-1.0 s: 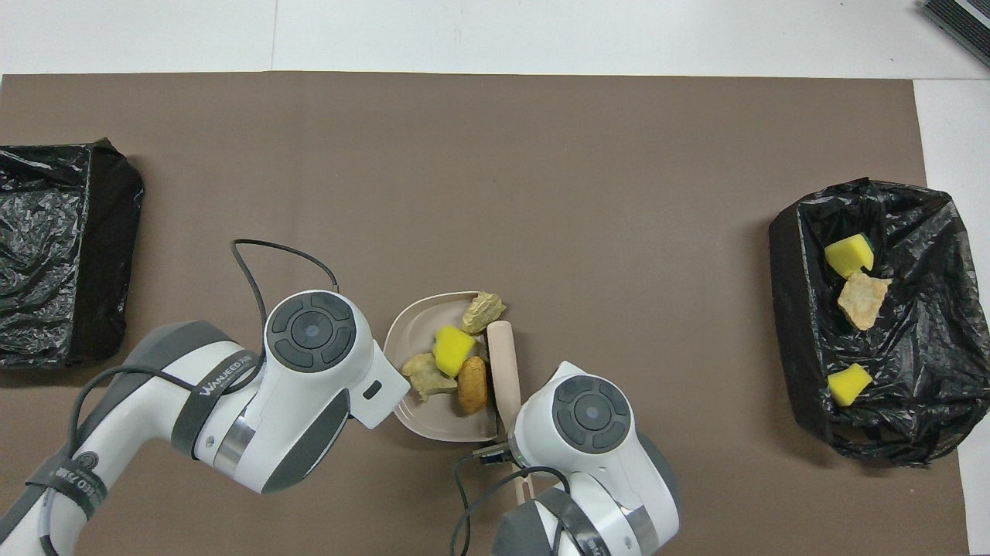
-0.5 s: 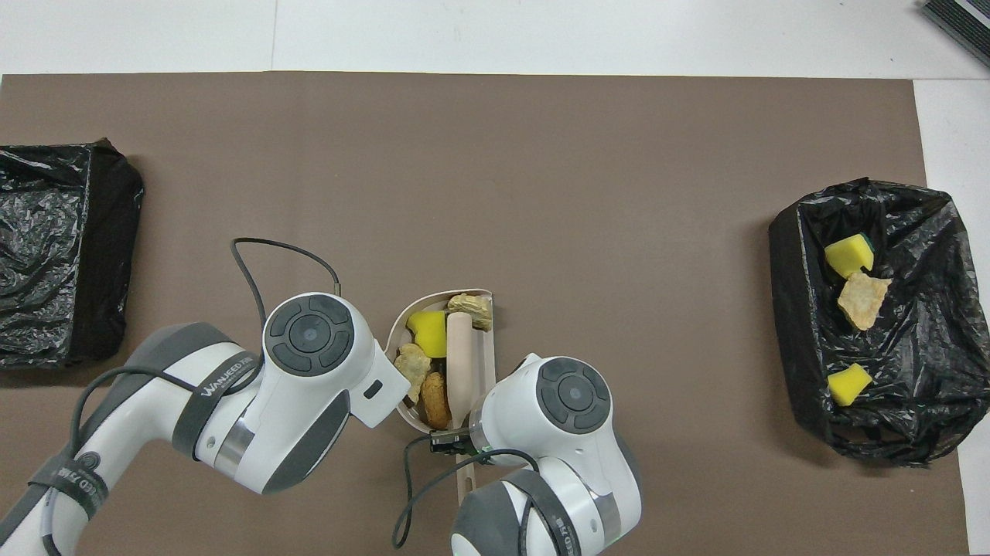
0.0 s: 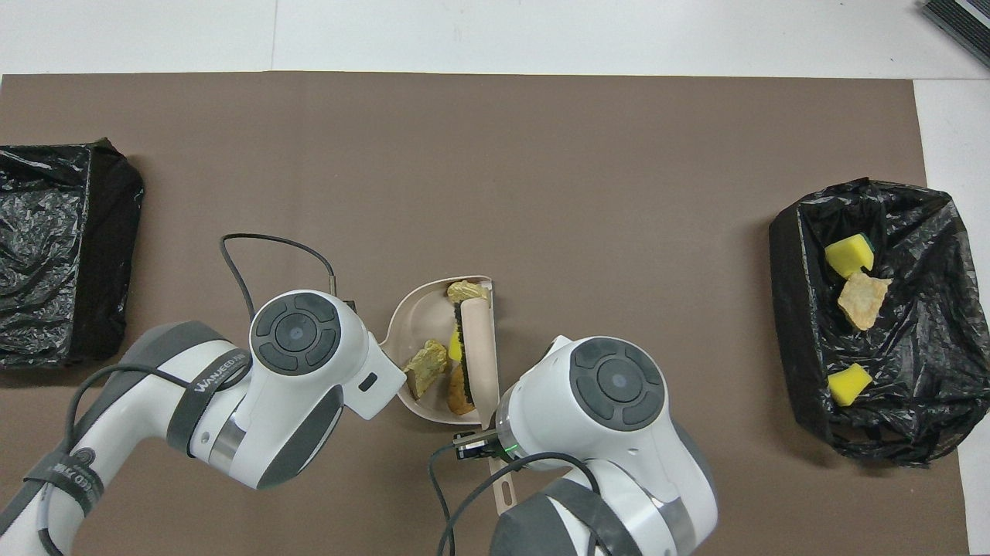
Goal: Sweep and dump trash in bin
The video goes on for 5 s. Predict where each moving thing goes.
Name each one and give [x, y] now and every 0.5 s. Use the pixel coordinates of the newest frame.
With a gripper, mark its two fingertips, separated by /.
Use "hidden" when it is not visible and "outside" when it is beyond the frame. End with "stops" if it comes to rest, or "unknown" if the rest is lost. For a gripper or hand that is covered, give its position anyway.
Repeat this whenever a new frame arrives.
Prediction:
beige dustpan: [416, 352] [422, 336] [425, 326] [422, 329] [414, 335] [403, 335] [397, 329] [271, 278] [79, 241] [2, 235] hidden
beige hand brush: [490, 405] [556, 384] [597, 362] [560, 368] [504, 378] [519, 377] [551, 374] [515, 433] [484, 471] [476, 479] [476, 479]
yellow and green sponge: [459, 346] [518, 319] [537, 309] [506, 318] [455, 324] [442, 326] [436, 318] [312, 268] [104, 232] [8, 231] [34, 236]
brown nugget: [459, 391] [476, 374] [483, 363] [481, 366] [454, 376] [437, 377] [428, 369] [305, 325] [101, 291] [8, 290] [21, 294]
pale ridged food scrap: [467, 293] [467, 281] [463, 272] [459, 276] [448, 285] [443, 286] [434, 278] [311, 220] [98, 179] hidden [22, 196]
pale yellow food chunk: [425, 366] [421, 348] [420, 341] [420, 345] [415, 347] [404, 345] [396, 338] [268, 291] [73, 258] hidden [2, 264]
robot's left gripper: [351, 365]/[350, 344] [354, 348]/[353, 328] [351, 348]/[349, 328] [351, 354]/[348, 335] [346, 355]/[345, 335] [330, 344]/[331, 324] [279, 314]/[280, 293] [86, 275]/[85, 251] outside outside outside
robot's right gripper: [498, 443]/[481, 446] [556, 423]/[539, 426] [625, 385]/[609, 387] [577, 391]/[562, 394] [509, 408]/[495, 411] [542, 404]/[527, 408] [545, 430]/[528, 433] [506, 503]/[490, 506] [492, 515]/[476, 518] [513, 466]/[454, 470] [636, 330]/[568, 340]

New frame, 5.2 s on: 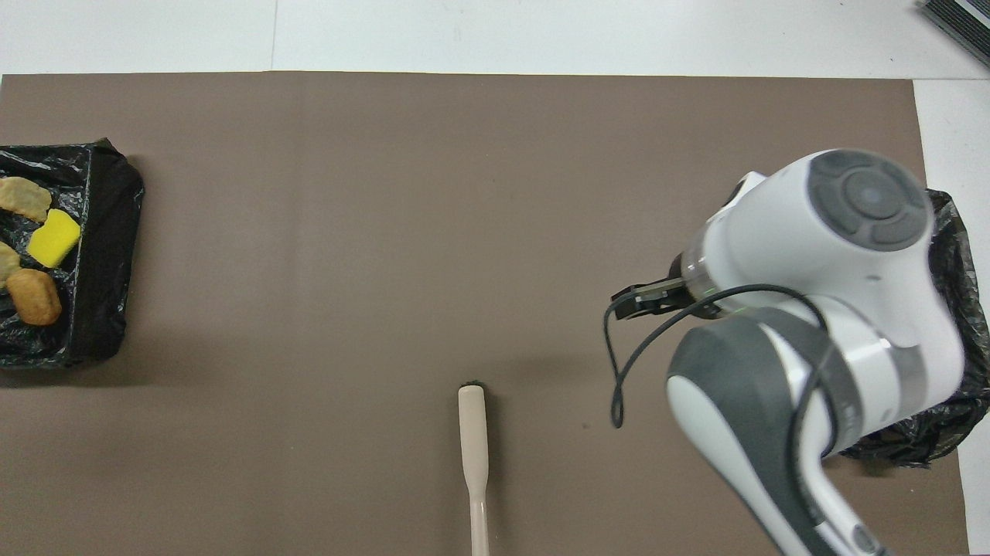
beige dustpan: hidden hidden [0, 226] [112, 189] [302, 208] [405, 240] [462, 263] [471, 269] stops
pale ridged food scrap: [22, 196] [24, 178] [25, 172] hidden [25, 171] [25, 171] [25, 171] [25, 171] [25, 171] [25, 171] hidden
pale yellow food chunk: [2, 264] [7, 284] [4, 292] [3, 293] hidden [3, 293] stops
robot's left gripper: outside outside outside [3, 234]/outside [257, 273]/[238, 261] [402, 294]/[381, 293] [474, 315]/[453, 314] [477, 325]/[453, 324] [449, 305]/[388, 301] [306, 275]/[234, 269] [168, 290]/[80, 275]
robot's right gripper: [694, 292]/[627, 306] [847, 242]/[778, 251] [951, 240]/[872, 241] [939, 244]/[860, 245] [917, 257]/[837, 263] stops

